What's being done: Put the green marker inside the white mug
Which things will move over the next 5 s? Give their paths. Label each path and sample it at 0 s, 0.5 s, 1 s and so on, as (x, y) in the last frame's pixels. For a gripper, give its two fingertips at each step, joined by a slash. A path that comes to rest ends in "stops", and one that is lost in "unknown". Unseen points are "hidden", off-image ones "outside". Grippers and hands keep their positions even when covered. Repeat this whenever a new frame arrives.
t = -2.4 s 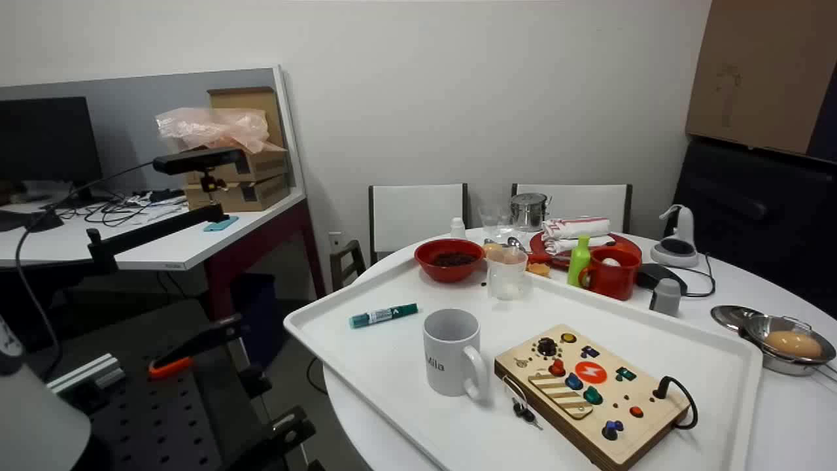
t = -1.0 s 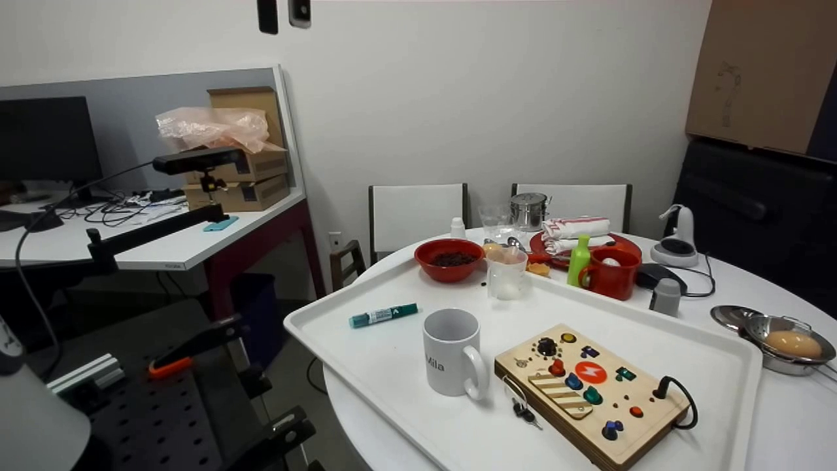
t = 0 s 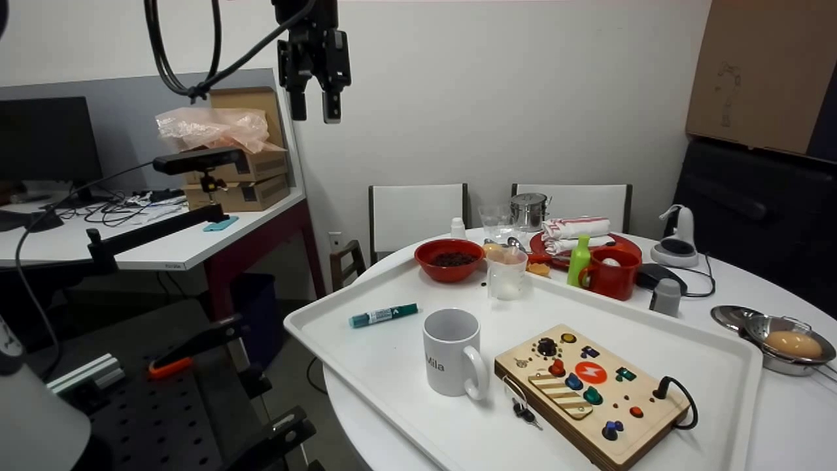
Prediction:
green marker: (385, 315) (385, 315) (385, 315) (385, 315) (385, 315) (385, 315) (385, 315) (385, 315) (385, 315) (385, 314) (394, 291)
gripper: (335, 125)/(304, 122) (340, 180)/(320, 169) (373, 227)/(361, 212) (388, 237)/(375, 223) (391, 249)/(377, 233) (404, 282)/(389, 262) (414, 295)/(397, 277) (416, 314)/(399, 296) (414, 316)/(405, 301) (415, 314)/(412, 308) (422, 287)/(419, 282)

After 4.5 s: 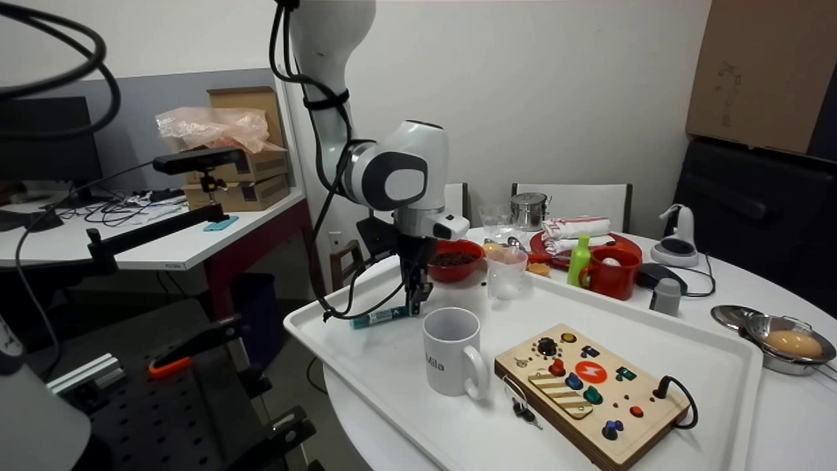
green marker: (385, 315) (392, 294) (421, 252) (463, 245) (468, 235) (463, 252) (442, 269) (447, 276) (453, 285) (455, 306) (458, 327)
gripper: (415, 314)/(412, 309) (421, 291)/(418, 286) (451, 242)/(449, 237) (499, 230)/(497, 225) (502, 213)/(502, 208) (499, 229)/(500, 224) (474, 247)/(477, 242) (475, 254)/(477, 249) (485, 253)/(488, 249) (492, 263)/(495, 259) (484, 272)/(495, 260)

